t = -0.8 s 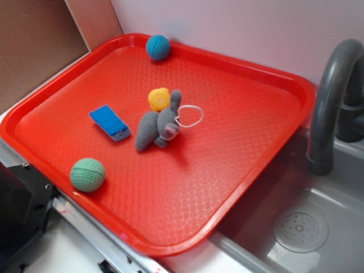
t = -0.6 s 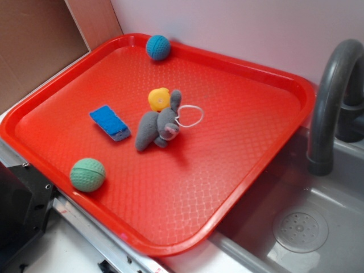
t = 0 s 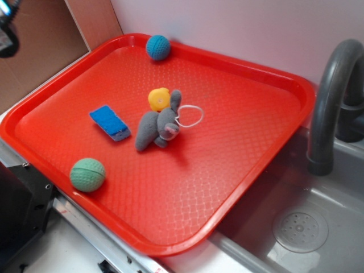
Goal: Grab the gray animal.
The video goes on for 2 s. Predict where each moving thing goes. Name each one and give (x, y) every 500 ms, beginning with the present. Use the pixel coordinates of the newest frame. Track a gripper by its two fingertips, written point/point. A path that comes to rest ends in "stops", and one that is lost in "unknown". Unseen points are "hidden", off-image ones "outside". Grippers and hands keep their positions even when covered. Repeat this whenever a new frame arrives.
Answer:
robot's right gripper: (13, 20)/(21, 44) (98, 30)/(97, 61) (156, 75)/(148, 107) (167, 105)/(155, 138) (166, 124)/(156, 155)

